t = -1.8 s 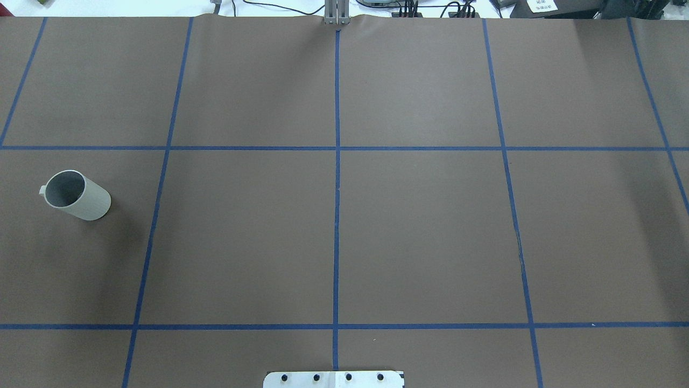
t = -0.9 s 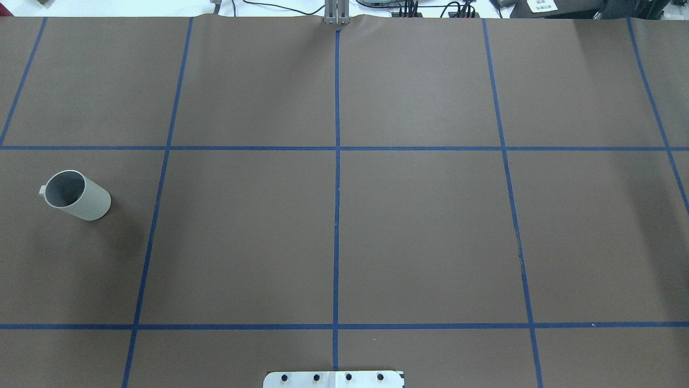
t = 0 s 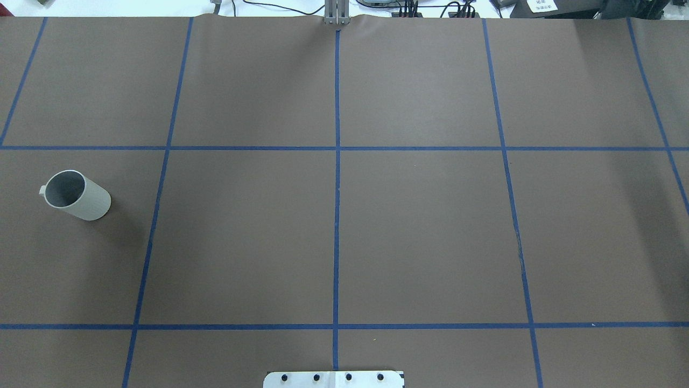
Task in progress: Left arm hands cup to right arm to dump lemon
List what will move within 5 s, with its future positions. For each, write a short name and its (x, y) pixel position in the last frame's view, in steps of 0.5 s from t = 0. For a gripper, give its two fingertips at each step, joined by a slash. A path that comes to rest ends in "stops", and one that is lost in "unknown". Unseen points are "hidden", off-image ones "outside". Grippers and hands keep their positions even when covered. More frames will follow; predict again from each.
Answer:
white mug: (78, 195) (78, 195) (78, 195) (78, 195) (78, 195) (78, 195) (77, 197) (76, 198) (76, 186) (76, 155) (79, 127)
robot's left gripper: outside outside/(4, 143) outside/(35, 173) (4, 212)/(49, 188) (12, 211)/(55, 189) (23, 213)/(60, 193) (37, 210)/(56, 201) (47, 206)/(49, 205) (43, 201)/(45, 200) (41, 173)/(43, 173) (46, 131)/(47, 130)

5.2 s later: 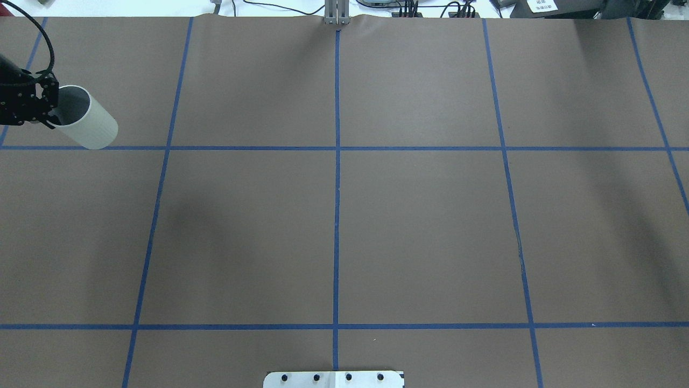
white mug: (82, 116) (107, 90) (155, 60) (221, 44) (268, 31) (294, 28) (323, 38) (333, 57) (342, 76) (354, 96) (366, 109)
robot's left gripper: (50, 123)/(52, 122) (73, 95)/(75, 94) (128, 64)/(129, 63) (198, 47)/(200, 46) (242, 35)/(244, 34) (264, 32)/(266, 31) (297, 42)/(299, 41) (304, 56)/(306, 55) (315, 79)/(317, 78) (327, 99)/(329, 98) (341, 113)/(343, 112)
robot's right gripper: outside (636, 66)/(671, 54) (579, 50)/(615, 39) (545, 50)/(580, 35) (513, 57)/(545, 36) (465, 93)/(491, 67) (408, 127)/(431, 96) (387, 132)/(410, 100) (376, 137)/(398, 103) stops

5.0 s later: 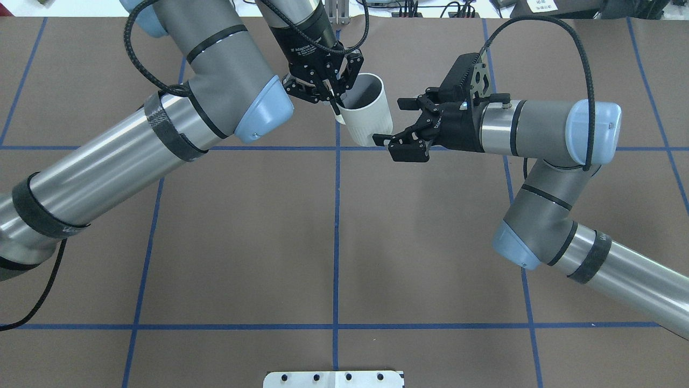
white mug: (365, 109) (375, 111) (379, 111) (381, 112) (383, 112) (387, 114) (411, 109) (494, 77) (611, 54) (682, 60) hidden
robot's left gripper: (340, 112)/(341, 111) (352, 115)/(354, 114) (356, 114)/(358, 113) (358, 117)/(360, 116) (358, 119)/(364, 117) (339, 120)/(385, 104) (334, 117)/(384, 98) (327, 105)/(377, 86) (324, 100)/(374, 80) (320, 92)/(370, 71) (312, 84)/(362, 62)
robot's right gripper: (374, 138)/(397, 105) (373, 139)/(395, 106) (372, 141)/(395, 108) (371, 140)/(393, 109) (372, 139)/(393, 109) (377, 140)/(397, 111) (403, 139)/(422, 111) (481, 102)/(504, 78) (595, 76)/(627, 57) (668, 80)/outside outside

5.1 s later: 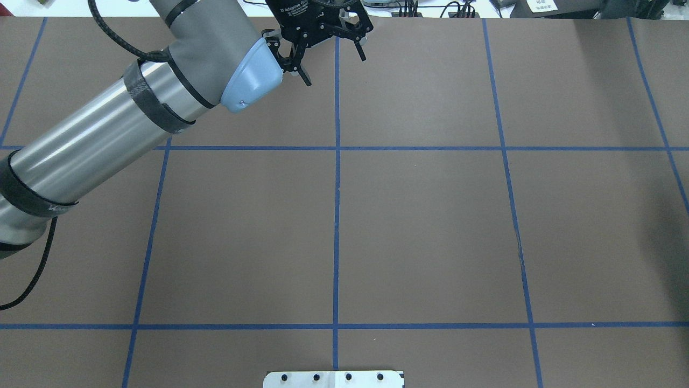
robot's left gripper: (311, 82)/(361, 60) (302, 79)/(350, 56) (292, 74)/(340, 52) (287, 69)/(335, 46) (279, 62)/(326, 39) (274, 58)/(321, 35) (273, 58)/(320, 35) (272, 57)/(319, 33) stops

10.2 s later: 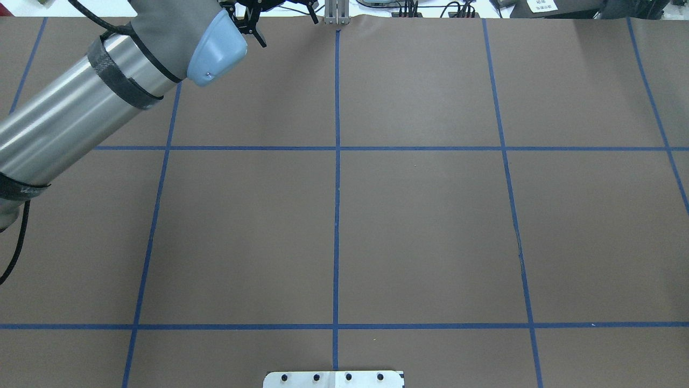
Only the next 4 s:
robot's left gripper: (266, 43)/(313, 22) (265, 44)/(312, 23) (265, 45)/(312, 25) (264, 47)/(310, 27) (257, 51)/(304, 31) (255, 50)/(301, 31) (253, 50)/(299, 30) (246, 48)/(292, 28) (232, 40)/(278, 19)
robot's right gripper: outside outside outside outside outside outside outside outside (650, 46)/(675, 52)

